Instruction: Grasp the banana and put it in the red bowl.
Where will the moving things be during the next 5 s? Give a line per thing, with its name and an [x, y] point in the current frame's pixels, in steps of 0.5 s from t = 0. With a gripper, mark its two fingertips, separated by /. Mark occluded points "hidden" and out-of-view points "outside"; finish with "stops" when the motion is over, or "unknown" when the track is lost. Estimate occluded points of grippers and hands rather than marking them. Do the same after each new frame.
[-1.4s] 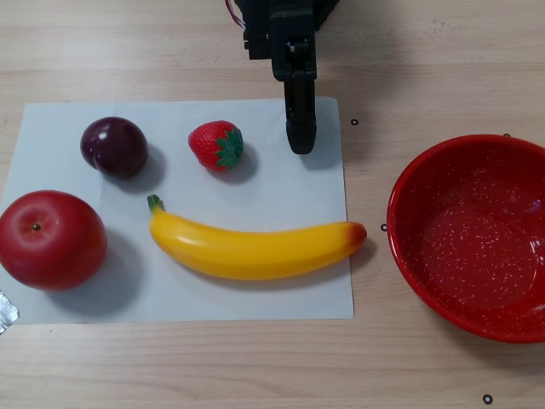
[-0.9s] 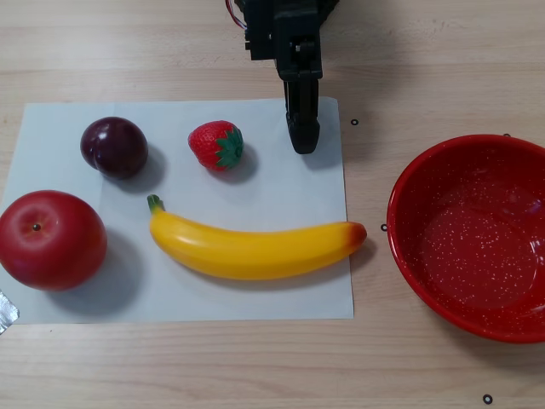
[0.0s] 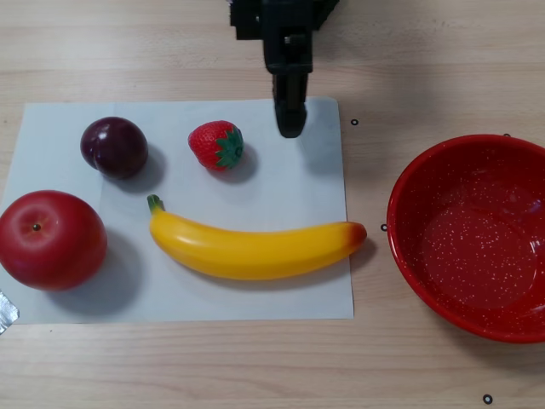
yellow banana: [255, 251] [255, 251] [255, 251] [255, 251] [255, 251] [255, 251] [253, 253] [252, 254] [252, 212] [260, 166] [348, 169]
black robot gripper: [290, 132]/[290, 136] [279, 159]/[279, 164] [267, 188]/[267, 194] [260, 213]/[260, 257] [258, 225]/[258, 314] [257, 231]/[257, 335] [257, 235]/[257, 313] [254, 237]/[254, 304] [254, 201]/[253, 260] [263, 164]/[263, 213] [345, 160]/[364, 206]

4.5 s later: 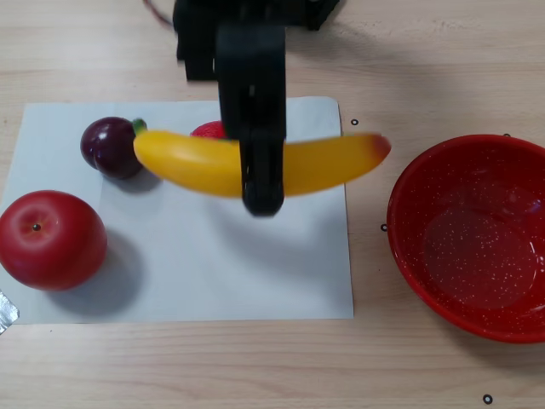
yellow banana: [260, 166] [348, 169] [436, 173] [504, 177] [503, 191] [523, 227] [518, 212] stops
black robot gripper: [263, 164]/[263, 213] [345, 160]/[364, 206] [427, 156]/[464, 200] [489, 155]/[543, 196] [466, 163]/[535, 208] [448, 167]/[529, 212] [462, 173]/[485, 183] [394, 124]/[400, 126] [319, 79]/[322, 82] [293, 132]/[293, 136] [307, 165]/[307, 169]

